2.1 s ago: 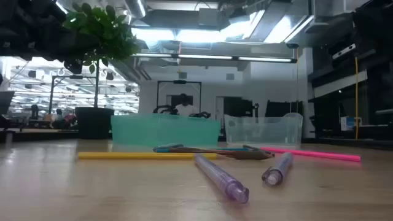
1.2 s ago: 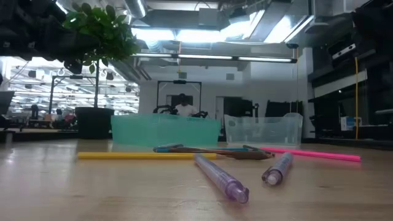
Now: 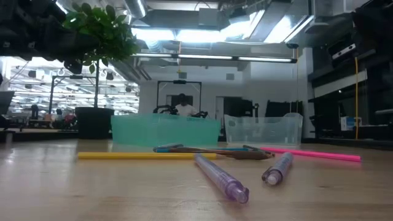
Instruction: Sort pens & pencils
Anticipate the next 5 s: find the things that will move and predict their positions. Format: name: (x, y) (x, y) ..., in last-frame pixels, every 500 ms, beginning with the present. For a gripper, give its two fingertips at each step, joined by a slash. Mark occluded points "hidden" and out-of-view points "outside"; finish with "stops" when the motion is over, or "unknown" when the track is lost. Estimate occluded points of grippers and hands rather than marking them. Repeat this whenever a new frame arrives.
robot's left gripper: (99, 44)/(98, 42) (99, 44)/(98, 42) (99, 44)/(98, 42) (99, 43)/(98, 42) (98, 41)/(97, 40) (109, 44)/(109, 44) (159, 52)/(159, 52) (174, 59)/(174, 59) (179, 70)/(179, 70) (184, 74)/(184, 74) (184, 75)/(184, 75)
robot's right gripper: (361, 16)/(357, 19) (361, 16)/(357, 19) (361, 16)/(357, 18) (363, 18)/(359, 20) (361, 30)/(357, 32) (324, 45)/(322, 46) (311, 43)/(310, 43) (286, 48)/(285, 48) (249, 74)/(249, 75) (227, 79)/(227, 79) (225, 76)/(225, 77)

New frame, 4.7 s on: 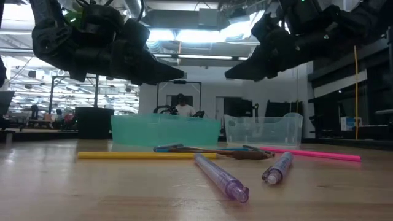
robot's right gripper: (225, 76)/(225, 76) (227, 82)/(227, 83) (230, 91)/(230, 92) (229, 85)/(230, 88) (248, 93)/(250, 98) (264, 97)/(269, 104) (281, 125)/(286, 129) (293, 137)/(300, 139) (300, 148)/(307, 148) (298, 164)/(306, 162) (300, 165)/(308, 163)

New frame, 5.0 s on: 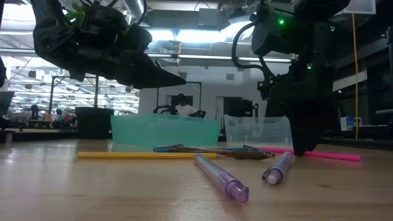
pink pencil: (309, 153) (309, 153) (308, 153) (308, 153) (305, 151) (297, 151) (287, 155) stops
blue pencil: (204, 150) (204, 150) (198, 150) (181, 150) (177, 150) stops
black pencil: (258, 150) (258, 150) (254, 150) (245, 150) (244, 150) stops
robot's right gripper: (300, 165)/(308, 163) (301, 166)/(311, 165) (305, 166)/(307, 166) (306, 166)/(307, 166) (303, 164)/(303, 164) (290, 144)/(290, 144) (282, 141)/(283, 141) (274, 136)/(279, 140) (281, 142)/(286, 146) (285, 162)/(290, 163) (288, 163)/(293, 161)

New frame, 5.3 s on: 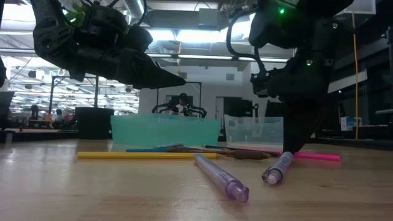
pink pencil: (287, 153) (286, 153) (284, 152) (284, 152) (284, 152) (267, 142) (245, 143) (236, 147) stops
robot's left gripper: (185, 83)/(184, 82) (185, 83)/(184, 82) (185, 82)/(184, 82) (185, 82)/(184, 82) (185, 82)/(184, 82) (185, 82)/(184, 81) (185, 81)/(184, 80) (187, 78)/(184, 77) (202, 87)/(198, 89) (207, 92)/(203, 93) (221, 114)/(218, 115)
robot's right gripper: (285, 164)/(289, 162) (274, 162)/(278, 161) (272, 165)/(274, 165) (272, 165)/(273, 165) (270, 162)/(271, 162) (256, 145)/(257, 145) (240, 111)/(240, 111) (239, 107)/(239, 107) (247, 102)/(249, 101) (266, 76)/(267, 76) (273, 68)/(273, 68)

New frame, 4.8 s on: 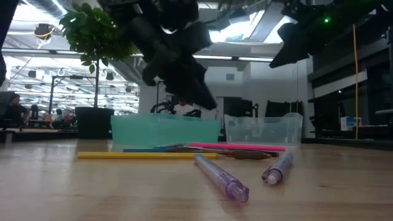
pink pencil: (236, 147) (236, 147) (236, 147) (236, 147) (236, 147) (235, 148) (237, 135) (238, 91) (214, 63) (184, 58) (174, 66)
black pencil: (242, 150) (242, 150) (242, 150) (242, 150) (242, 150) (260, 149) (267, 149) stops
robot's left gripper: (214, 107)/(211, 108) (227, 128)/(224, 130) (228, 136)/(224, 139) (230, 135)/(226, 138) (233, 148)/(230, 152) (230, 153)/(229, 154) (229, 145)/(229, 146) (235, 94)/(235, 94) (215, 65)/(215, 65) (184, 59)/(184, 59) (178, 65)/(178, 65)
robot's right gripper: (271, 68)/(272, 68) (275, 74)/(275, 74) (274, 74)/(275, 74) (274, 73)/(274, 73) (274, 74)/(274, 74) (274, 75)/(274, 75) (274, 75)/(274, 75) (275, 79)/(275, 79) (281, 92)/(281, 92) (274, 84)/(275, 84) (274, 82)/(274, 82)

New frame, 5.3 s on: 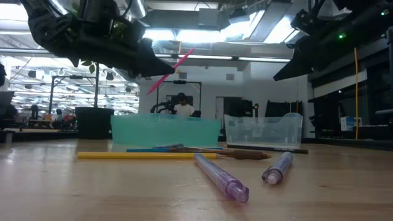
pink pencil: (171, 71) (166, 85) (169, 99) (165, 106) hidden hidden hidden hidden hidden hidden hidden
robot's left gripper: (174, 71)/(174, 71) (166, 85)/(167, 85) (174, 100)/(174, 100) (167, 107)/(168, 107) (164, 119)/(164, 119) (164, 121)/(166, 121) (176, 114)/(176, 114) (191, 100)/(191, 100) (189, 76)/(189, 76) (160, 57)/(160, 57) (161, 74)/(159, 72)
robot's right gripper: (274, 81)/(275, 81) (273, 83)/(274, 83) (273, 85)/(273, 85) (273, 86)/(273, 86) (273, 86)/(273, 86) (273, 86)/(273, 86) (273, 86)/(273, 86) (272, 88)/(274, 87) (272, 85)/(273, 86) (261, 89)/(261, 90) (254, 98)/(255, 101)

